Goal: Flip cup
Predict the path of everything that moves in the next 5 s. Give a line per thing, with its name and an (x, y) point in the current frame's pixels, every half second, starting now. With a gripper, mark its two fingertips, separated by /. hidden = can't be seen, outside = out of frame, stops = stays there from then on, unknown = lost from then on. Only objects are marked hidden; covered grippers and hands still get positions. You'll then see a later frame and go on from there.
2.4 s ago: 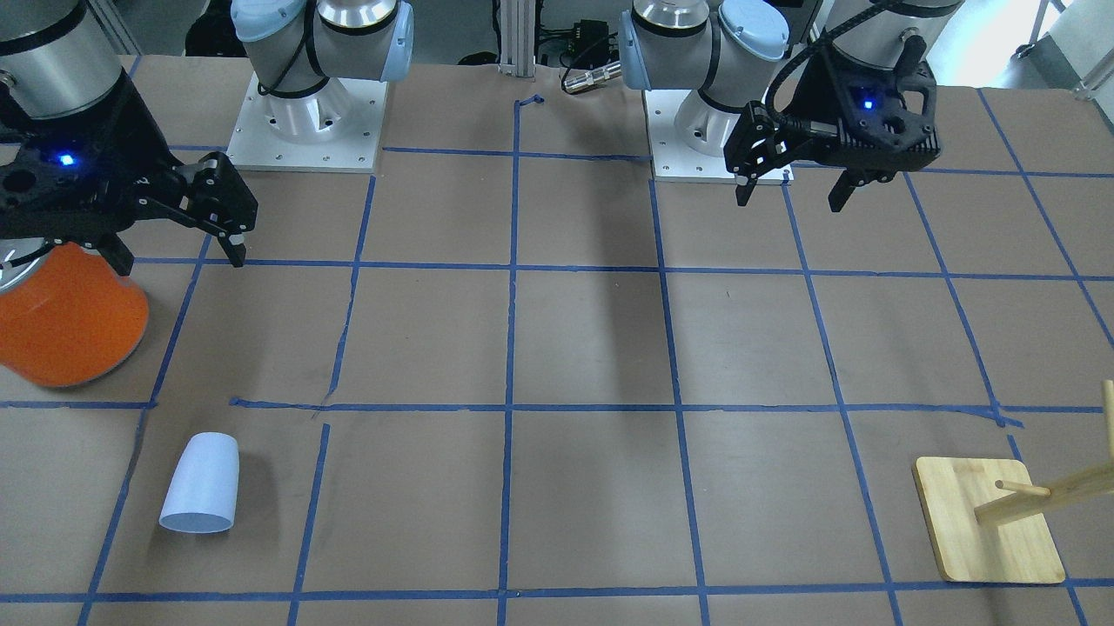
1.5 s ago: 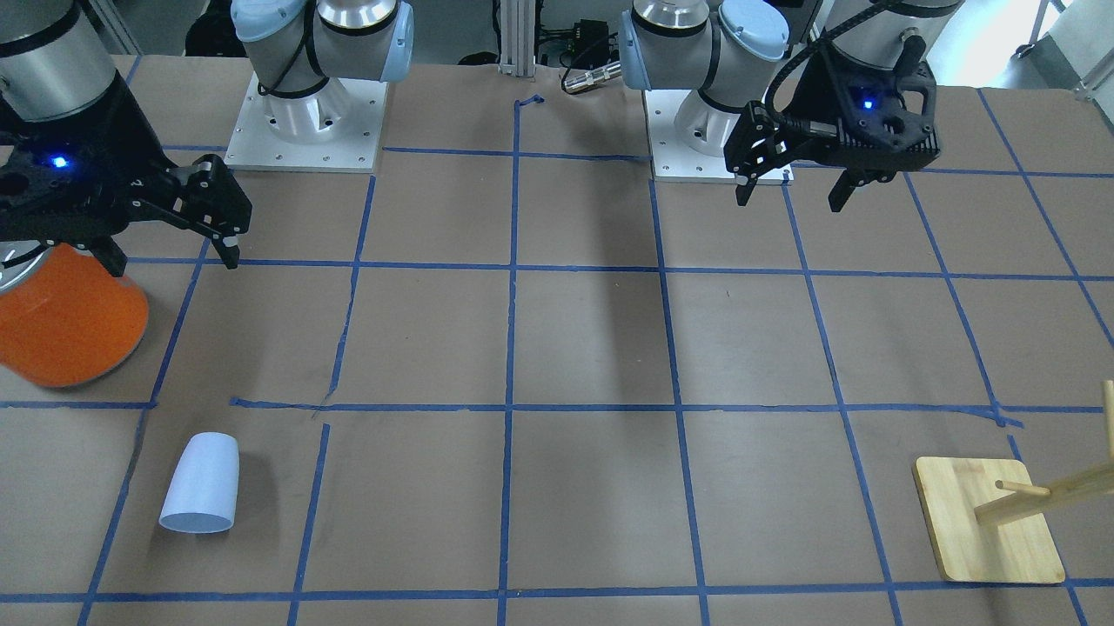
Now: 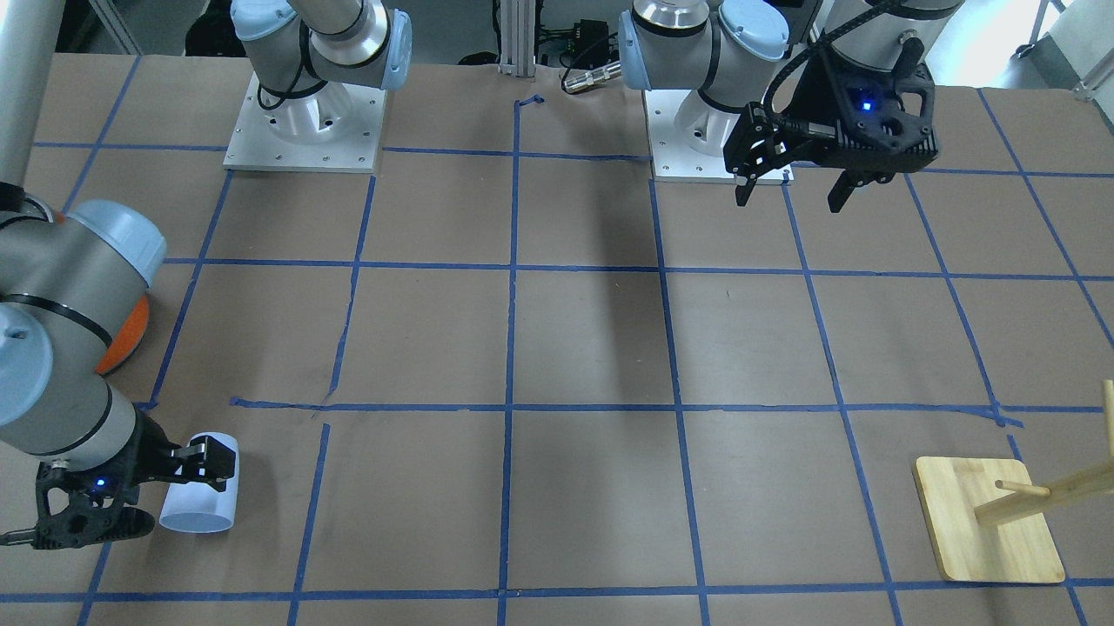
light blue cup: (202, 483) (202, 483) (201, 483) (200, 483) (254, 483) (339, 482) (408, 475) (451, 456) (495, 438) (528, 423) (538, 420)
robot's left gripper: (827, 208)/(742, 203) (825, 209)/(741, 204) (825, 209)/(740, 204) (825, 208)/(741, 203) (825, 208)/(741, 203) (826, 208)/(741, 202) (830, 206)/(744, 200) (833, 204)/(747, 197) (830, 198)/(745, 189) (824, 191)/(741, 182) (815, 190)/(732, 179)
robot's right gripper: (220, 484)/(138, 496) (236, 484)/(160, 497) (231, 500)/(155, 513) (231, 504)/(164, 516) (224, 498)/(153, 516) (308, 476)/(244, 520) (467, 427)/(434, 485) (535, 393)/(529, 450) (542, 398)/(548, 453) (555, 392)/(563, 444) (558, 390)/(563, 444)

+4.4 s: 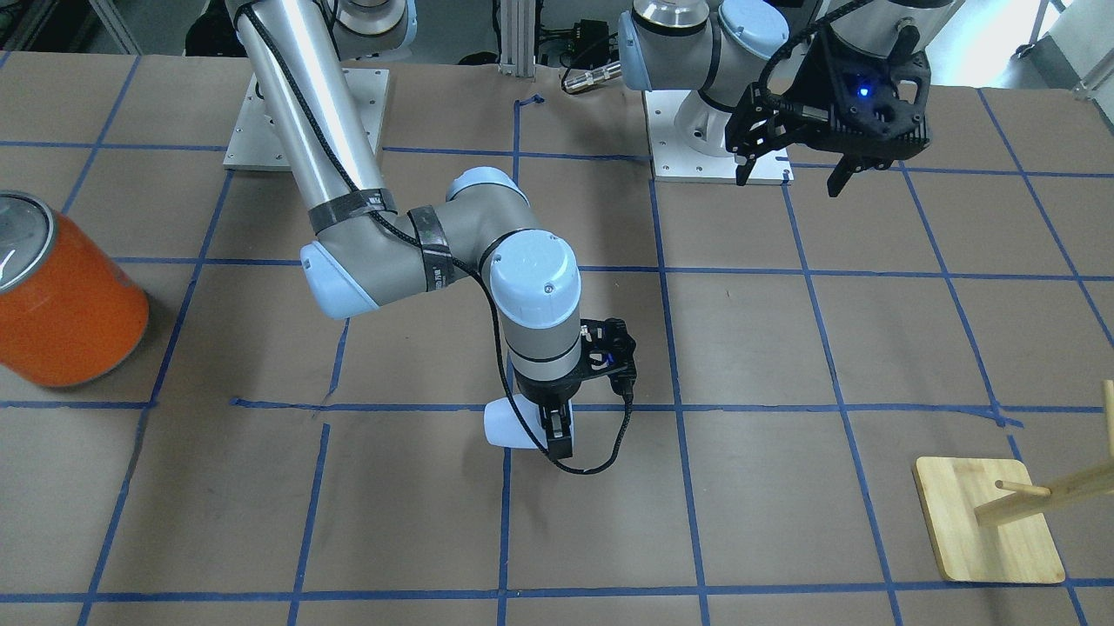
light blue cup: (526, 424) (535, 421) (545, 417) stops
robot's left gripper: (826, 192)/(742, 183) (817, 191)/(735, 180) (816, 190)/(734, 180) (825, 192)/(742, 181) (827, 199)/(745, 188) (751, 258)/(684, 238) (691, 336)/(633, 314) (657, 361)/(603, 340) (638, 390)/(587, 369) (621, 413)/(571, 397) (601, 413)/(551, 401)
robot's right gripper: (552, 394)/(559, 446) (558, 391)/(564, 444) (559, 385)/(563, 444) (556, 355)/(560, 417) (494, 298)/(482, 365) (387, 232)/(333, 293) (334, 208)/(245, 239) (297, 214)/(197, 223) (301, 221)/(201, 223) (287, 222)/(185, 223) (293, 224)/(191, 226)

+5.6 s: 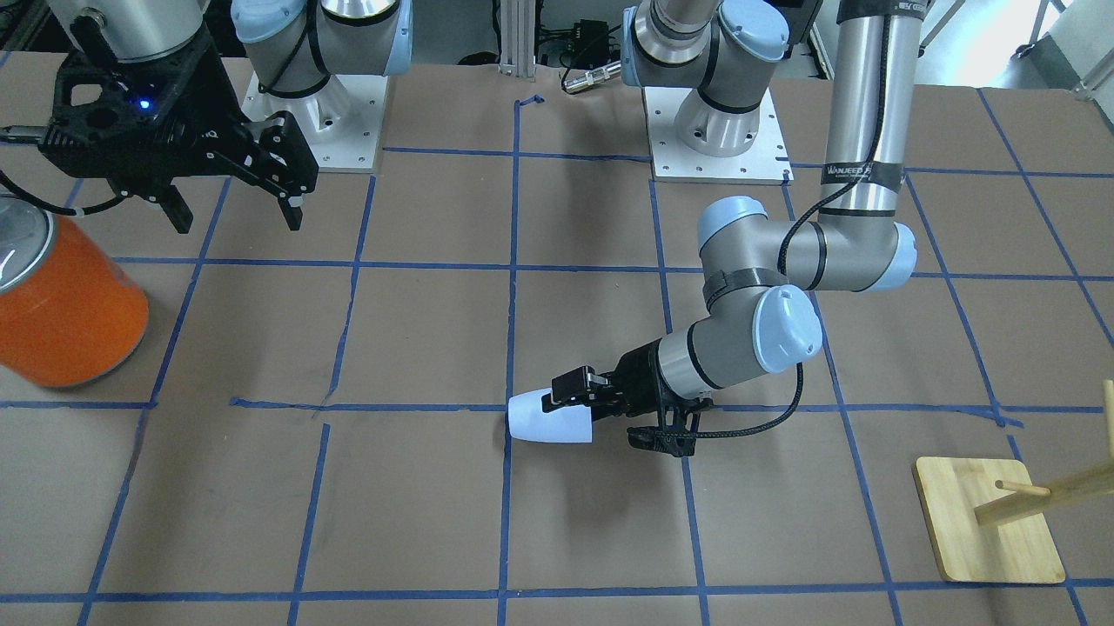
light blue cup: (550, 416) (543, 414) (538, 413) (581, 435) (668, 435) (746, 441) (766, 468) (776, 478) (785, 487) (792, 494) (792, 494)
robot's left gripper: (585, 414)/(541, 405) (546, 407)/(520, 402) (527, 400)/(525, 400) (562, 419)/(559, 419) (656, 415)/(652, 415) (727, 427)/(724, 427) (753, 469)/(750, 468) (766, 489)/(762, 488) (795, 483)/(758, 478) (859, 390)/(776, 381) (879, 241)/(787, 233)

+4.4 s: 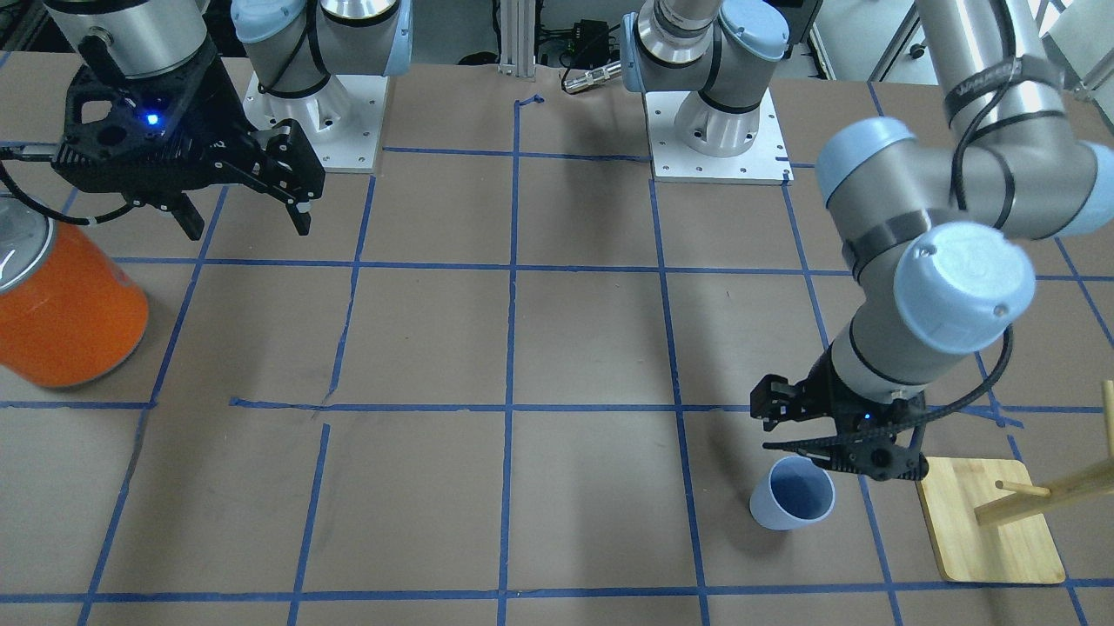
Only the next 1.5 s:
robot's left gripper: (840, 432)/(771, 425) (884, 279)/(791, 271) (832, 221)/(747, 208) (831, 229)/(745, 215)

